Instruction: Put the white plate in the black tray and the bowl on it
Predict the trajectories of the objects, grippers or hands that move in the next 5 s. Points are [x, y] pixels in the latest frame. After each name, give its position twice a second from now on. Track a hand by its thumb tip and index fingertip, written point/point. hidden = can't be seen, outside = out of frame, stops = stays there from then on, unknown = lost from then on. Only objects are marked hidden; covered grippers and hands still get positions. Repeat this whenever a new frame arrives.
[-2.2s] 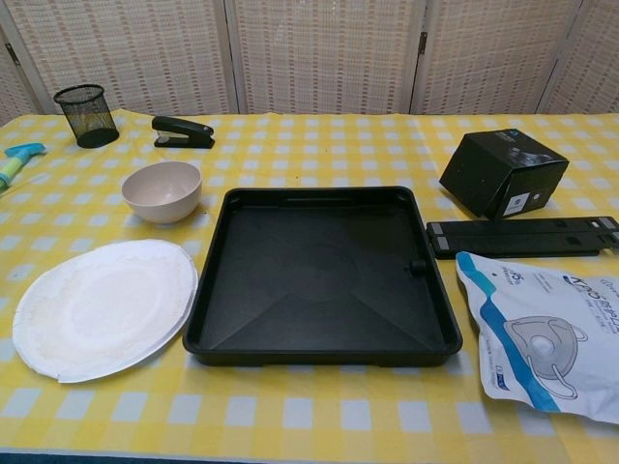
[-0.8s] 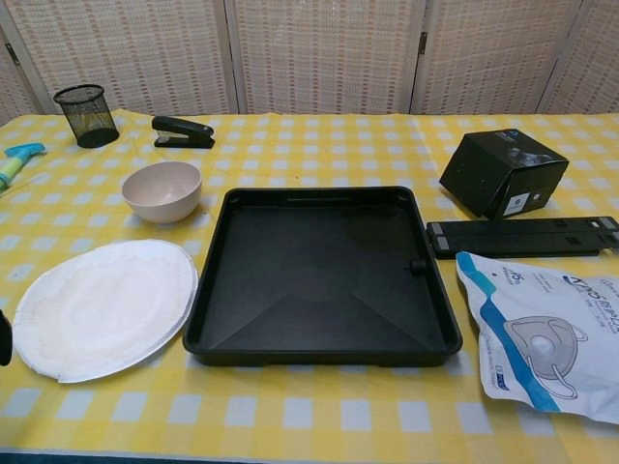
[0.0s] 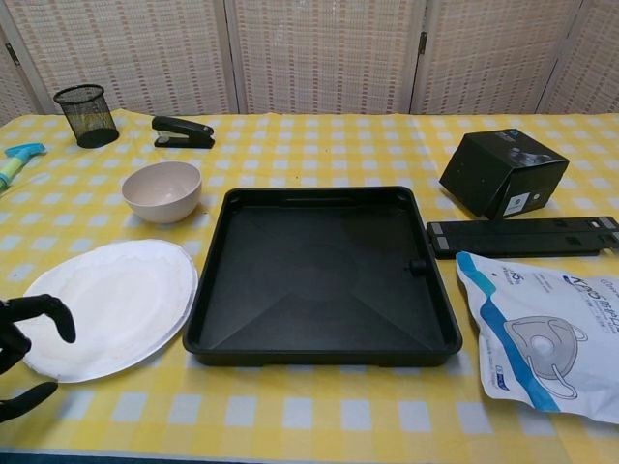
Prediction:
white paper plate: [105, 309] [105, 309] [107, 308] [108, 298] [108, 282] [98, 266] [59, 223] [68, 188] [167, 191] [280, 211] [309, 232]
robot hand: [56, 385]/[72, 341] [95, 391]/[110, 349] [103, 378]/[115, 340] [98, 360]/[107, 331] [85, 334]/[96, 323] [66, 300]/[76, 294] outside [30, 184]/[40, 175] [113, 191]/[123, 183] [247, 206]/[257, 200] [283, 232]/[292, 227]

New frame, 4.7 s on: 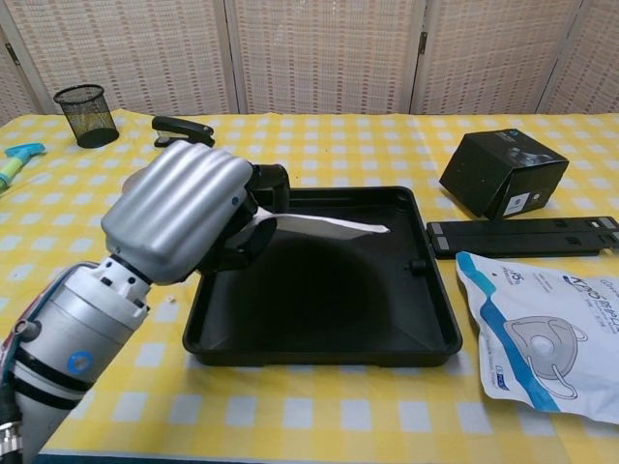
white paper plate: [299, 224] [317, 238] [309, 249] [302, 257] stops
beige bowl: [161, 191] [161, 191] [161, 191] [161, 191] [161, 191] [161, 191] [161, 191] [148, 171] [153, 155] [164, 137] [200, 149]
robot hand: [272, 218]/[280, 213] [294, 245]/[301, 239] [288, 271]/[315, 208] [226, 246]/[248, 193] [126, 198]/[133, 188] [124, 208]/[130, 189] [132, 219]/[136, 198] [150, 214]/[146, 206] [164, 202]/[154, 199] [178, 194]/[164, 190] [200, 215]/[188, 209]

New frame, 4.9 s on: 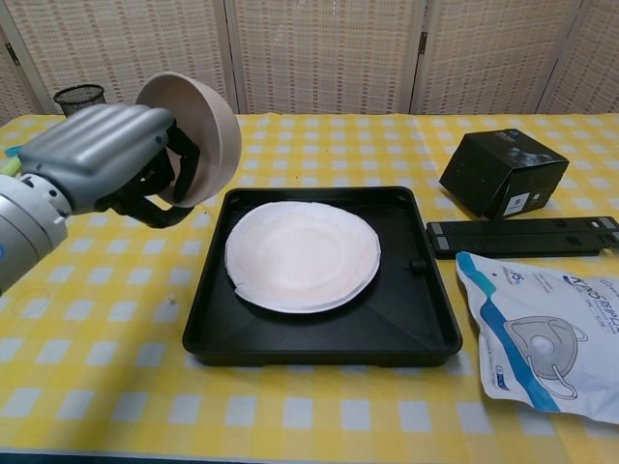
beige bowl: [188, 139] [248, 190] [266, 202] [290, 222] [296, 225] [298, 228] [309, 232] [318, 233] stops
robot hand: [192, 206]/[178, 200] [236, 251]/[226, 244] [253, 255]/[244, 248] [272, 273]/[264, 265] [278, 276]/[270, 268] [279, 279]/[271, 272] [279, 287]/[295, 248] [275, 275]/[309, 209] [225, 215]/[254, 139] outside outside

